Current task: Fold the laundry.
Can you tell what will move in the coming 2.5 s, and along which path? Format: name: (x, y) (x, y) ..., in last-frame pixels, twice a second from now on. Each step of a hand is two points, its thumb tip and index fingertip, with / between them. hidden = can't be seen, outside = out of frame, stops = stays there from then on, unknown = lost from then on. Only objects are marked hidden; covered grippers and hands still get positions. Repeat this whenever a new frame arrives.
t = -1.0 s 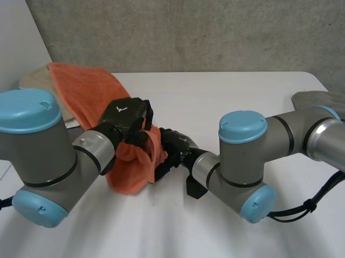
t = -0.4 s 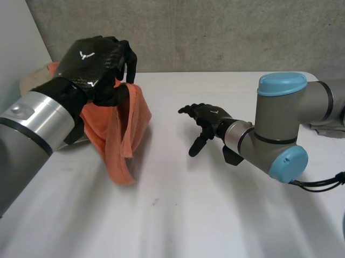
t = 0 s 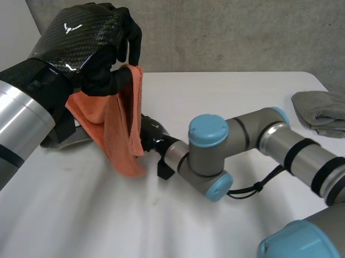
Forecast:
orange towel: (105, 110) (100, 80) (101, 89) (114, 92) (171, 92) (197, 150)
left robot hand: (129, 74)/(133, 66) (108, 0)/(112, 0) (114, 11)/(119, 1) (104, 24)/(109, 12) (88, 60)/(89, 45) (123, 146)/(126, 119)
right robot hand: (131, 149)/(124, 129) (204, 55)/(197, 48) (125, 143)/(119, 103) (124, 110)/(119, 96) outside (175, 159)/(157, 123)

